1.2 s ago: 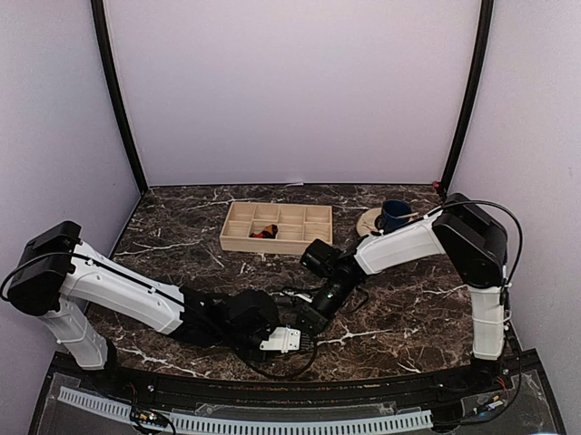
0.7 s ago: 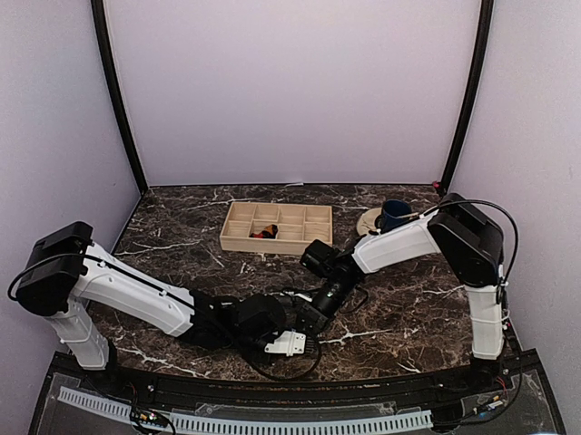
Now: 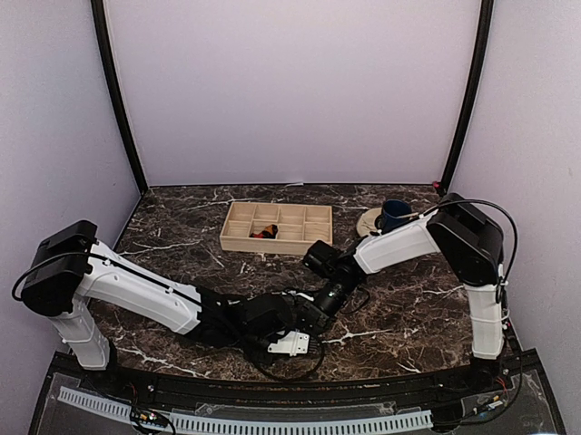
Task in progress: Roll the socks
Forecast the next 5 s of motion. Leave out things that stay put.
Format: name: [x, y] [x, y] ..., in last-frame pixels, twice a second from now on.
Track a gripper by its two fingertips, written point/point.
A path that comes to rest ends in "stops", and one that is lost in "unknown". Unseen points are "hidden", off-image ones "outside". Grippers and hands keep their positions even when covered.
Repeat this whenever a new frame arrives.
dark teal sock roll: hidden [295, 327] [281, 312] [268, 266] [267, 230] [269, 218] [260, 215] [247, 220] [238, 236] [233, 246] [233, 252]
wooden compartment tray: [277, 227] [277, 227] [277, 227] [277, 227] [277, 227] [277, 227] [277, 232] [276, 242] [275, 249] [274, 253] [273, 254]
red, orange and black sock roll: [265, 233] [265, 233] [265, 233] hidden hidden hidden [266, 237] [267, 246] [265, 254] [263, 258] [262, 259]
left gripper: [304, 336]/[302, 321] [301, 336]/[302, 320] [285, 320]/[288, 304] [271, 274]/[277, 258] [271, 238]/[276, 222] [271, 226]/[277, 211] [262, 224]/[269, 209] [248, 229]/[256, 214] [237, 245]/[246, 231] [232, 256]/[242, 242] [231, 261]/[241, 249]
right gripper: [302, 332]/[310, 336] [308, 326]/[317, 333] [306, 278]/[313, 283] [308, 241]/[313, 244] [305, 233]/[311, 236] [300, 230]/[305, 234] [300, 232]/[305, 236] [302, 237]/[308, 240] [302, 245]/[307, 247] [300, 250]/[306, 253] [300, 251]/[305, 255]

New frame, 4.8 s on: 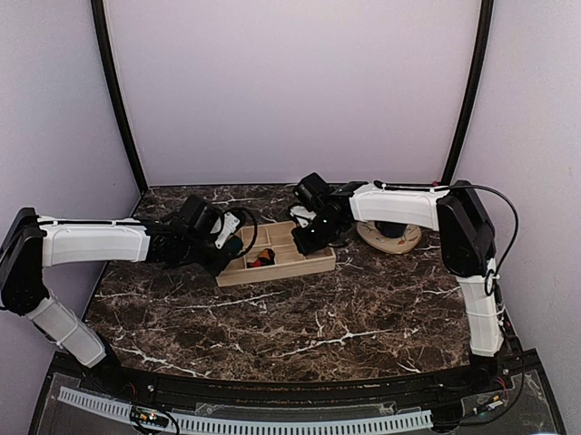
dark teal sock roll: [232, 247] [234, 256] hidden hidden hidden [230, 266] stops
left gripper: [231, 256]/[241, 244] [231, 266]/[241, 254] [230, 272]/[241, 261] [229, 273]/[240, 265] [228, 273]/[239, 267] [228, 272]/[238, 267] [227, 272]/[237, 268] [226, 273]/[236, 269] [226, 266]/[236, 262] [211, 230]/[220, 221] [174, 212]/[182, 202]
right gripper: [300, 251]/[305, 255] [300, 251]/[305, 255] [300, 251]/[305, 255] [300, 252]/[305, 255] [300, 254]/[305, 257] [300, 255]/[305, 257] [299, 256]/[304, 259] [297, 257]/[303, 260] [296, 257]/[301, 259] [290, 246]/[299, 250] [332, 209]/[341, 216]

